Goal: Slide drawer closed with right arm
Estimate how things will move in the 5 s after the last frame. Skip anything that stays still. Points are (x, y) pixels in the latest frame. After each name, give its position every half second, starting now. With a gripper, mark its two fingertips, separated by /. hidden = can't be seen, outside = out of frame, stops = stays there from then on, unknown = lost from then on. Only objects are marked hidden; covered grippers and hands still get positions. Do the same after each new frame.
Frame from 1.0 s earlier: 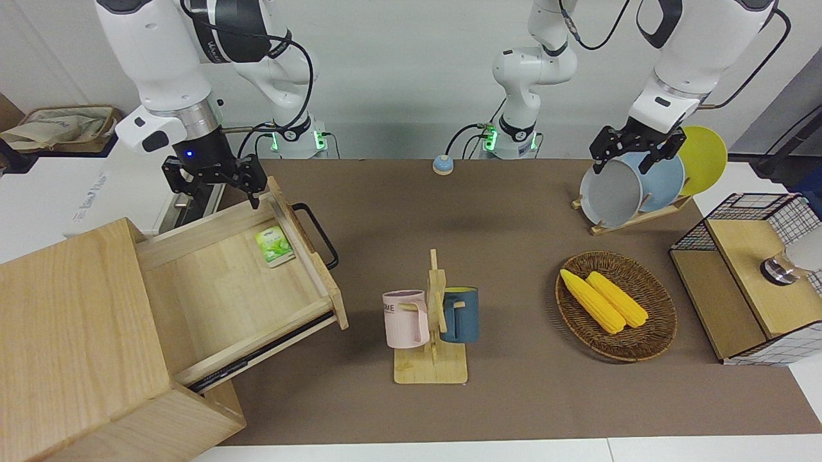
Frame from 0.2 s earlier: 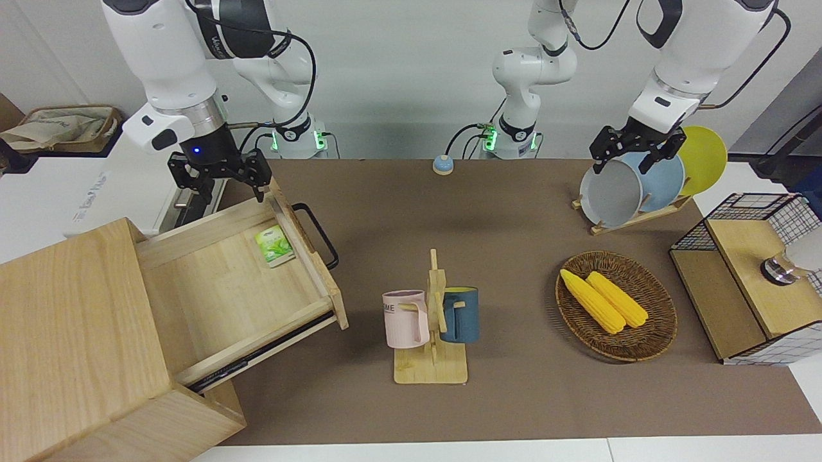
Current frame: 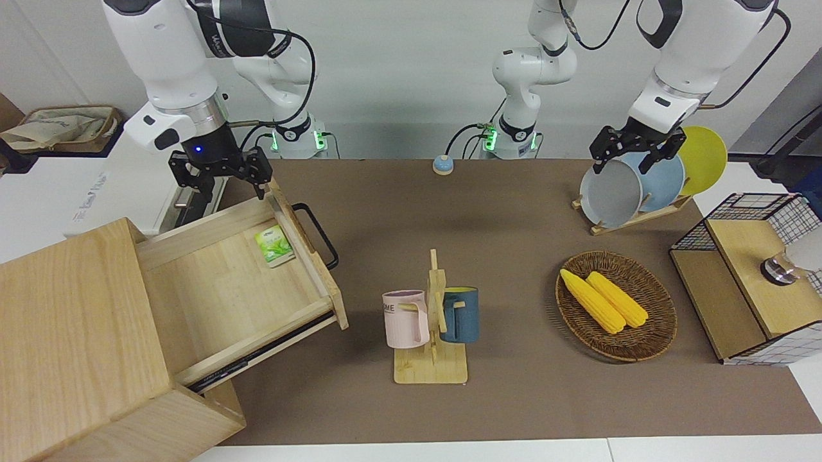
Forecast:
robot's right gripper: (215, 194)/(263, 190) (219, 191)/(255, 188) (236, 191)/(236, 191) (232, 185)/(233, 185) (243, 160)/(243, 160) (309, 152)/(309, 152) (347, 166)/(347, 166) (363, 192)/(364, 192) (360, 218)/(360, 218) (353, 237)/(353, 237) (336, 252)/(336, 252)

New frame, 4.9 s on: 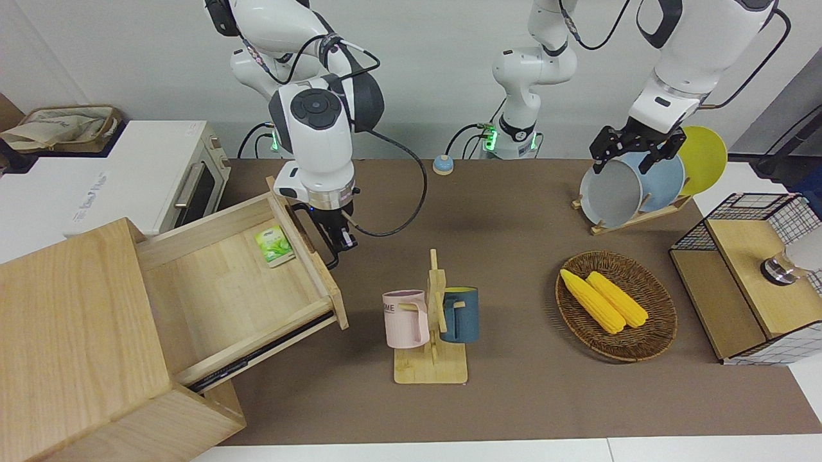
wooden drawer with black handle: (231, 287) (220, 292) (197, 303) (167, 317) (136, 331) (120, 339) (108, 345) (96, 350) stops
small green packet: (274, 245) (263, 250) (240, 260) (211, 272) (181, 286) hidden hidden hidden hidden hidden hidden
robot's right gripper: (338, 249)/(339, 249) (328, 258)/(328, 258) (302, 274)/(303, 274) (277, 285)/(278, 285) (253, 297)/(254, 297) (228, 307)/(228, 307) (211, 311)/(211, 312) (210, 312)/(210, 312) (212, 312)/(212, 312) (263, 290)/(263, 290) (285, 244)/(286, 245)

